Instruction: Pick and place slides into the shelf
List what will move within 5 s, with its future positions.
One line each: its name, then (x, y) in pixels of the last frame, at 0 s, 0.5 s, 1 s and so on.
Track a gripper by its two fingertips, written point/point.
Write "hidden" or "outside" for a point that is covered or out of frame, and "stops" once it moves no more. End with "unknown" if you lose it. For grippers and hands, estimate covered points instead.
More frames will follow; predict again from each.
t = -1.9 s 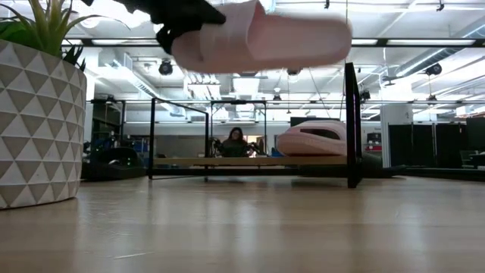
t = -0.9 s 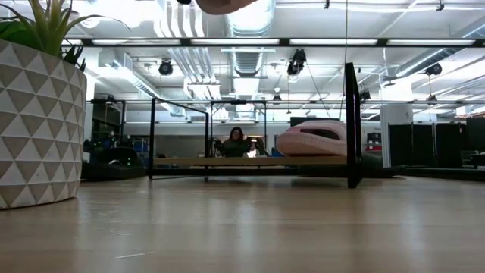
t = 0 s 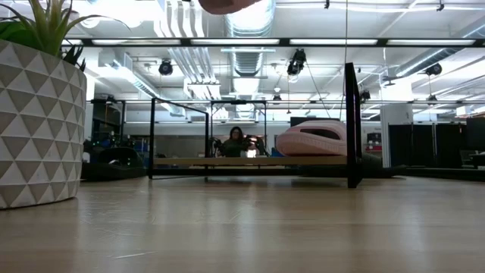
pink slide sandal: (229, 3) (228, 2) (228, 2) (229, 3) (244, 4) (269, 7) (283, 10) (294, 12) (289, 10) (283, 7) (273, 15)
robot's left gripper: outside outside outside outside outside outside outside/(252, 5) outside/(255, 18) outside/(260, 11) outside (253, 1)/(253, 2)

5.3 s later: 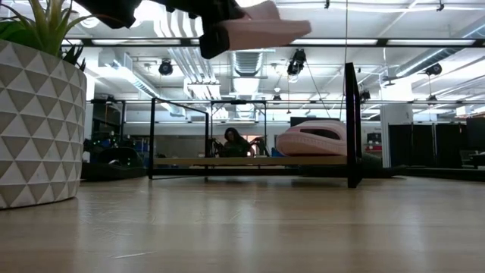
pink slide sandal: (264, 28) (257, 70) (252, 106) (256, 122) (260, 137) (260, 140) stops
robot's left gripper: (242, 15)/(242, 15) (235, 63)/(235, 63) (236, 94)/(236, 94) (242, 108)/(242, 108) (256, 123)/(256, 123) (262, 130)/(262, 130) (269, 128)/(270, 138) (271, 118)/(273, 138) (272, 118)/(271, 137) (273, 122)/(269, 140) (276, 124)/(270, 141)
robot's right gripper: outside outside outside outside outside outside outside outside/(347, 2) outside/(347, 2) outside/(350, 5) outside/(350, 6)

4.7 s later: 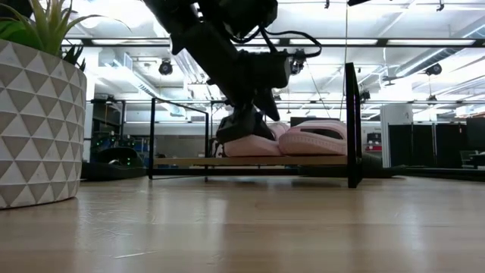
robot's left gripper: (275, 121)/(270, 139) (271, 116)/(264, 132) (267, 69)/(261, 77) (223, 49)/(220, 47) (210, 26)/(209, 20) (164, 58)/(165, 59) (130, 74)/(127, 78) (132, 91)/(129, 97) (128, 112)/(124, 120) (122, 131)/(119, 138) (125, 139)/(121, 146)
robot's right gripper: outside/(350, 5) outside/(350, 6) outside/(350, 6) outside/(350, 8) (348, 20)/(351, 26) (344, 36)/(349, 40) (347, 53)/(351, 55) (348, 55)/(352, 57) (348, 59)/(352, 59) stops

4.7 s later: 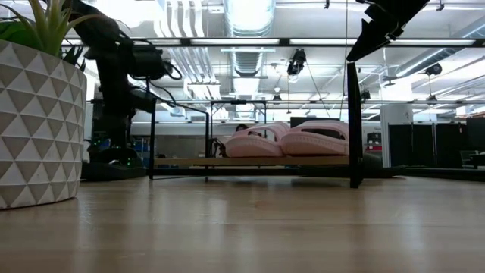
black slide sandal: (108, 165) (108, 165) (108, 165) (108, 165) (108, 165) (108, 163) (104, 152) (104, 128) (113, 93) (136, 69) (178, 59)
robot's left gripper: (125, 137)/(122, 144) (125, 137)/(121, 144) (126, 113)/(124, 118) (116, 131)/(112, 135) (122, 143)/(118, 148) (121, 149)/(118, 155) (116, 149)/(116, 149) (115, 120)/(115, 120) (119, 86)/(119, 86) (144, 59)/(144, 59) (182, 47)/(182, 47)

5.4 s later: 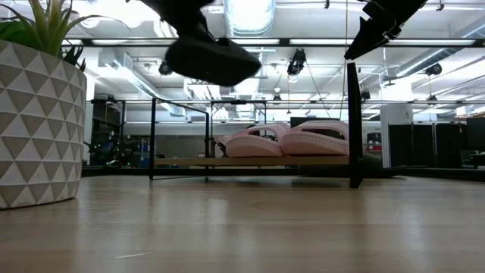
black slide sandal: (213, 61) (220, 108) (207, 123) (191, 140) (188, 143) stops
robot's left gripper: (218, 51)/(218, 51) (226, 96)/(226, 96) (215, 110)/(215, 110) (205, 127)/(205, 127) (200, 131)/(200, 131) (201, 129)/(198, 136) (204, 112)/(201, 126) (206, 79)/(210, 86) (202, 54)/(207, 58) (202, 61)/(206, 66) (201, 63)/(205, 68)
robot's right gripper: (346, 58)/(350, 59) (346, 58)/(350, 59) (347, 63)/(351, 62) (347, 63)/(351, 62) (347, 63)/(351, 62) (348, 63)/(351, 62) (348, 63)/(351, 62) (352, 57)/(361, 55) (362, 65)/(373, 69) (376, 101)/(391, 103) (373, 133)/(389, 136)

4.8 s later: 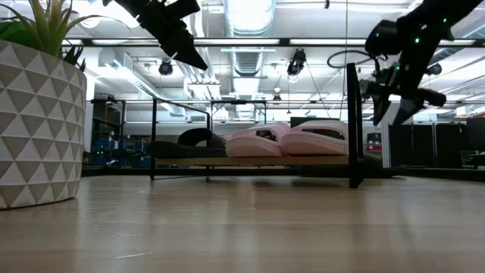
black slide sandal: (349, 165) (349, 165) (349, 165) (344, 165) (339, 165) (338, 165) (337, 165) (334, 165) (337, 154) (330, 125) (315, 85)
robot's right gripper: (374, 125)/(390, 128) (363, 141)/(379, 148) (368, 152)/(384, 159) (363, 157)/(378, 165) (354, 155)/(368, 164) (352, 151)/(365, 162) (350, 153)/(363, 163) (355, 166)/(355, 167) (355, 153)/(355, 153) (349, 107)/(350, 108) (344, 68)/(344, 69)

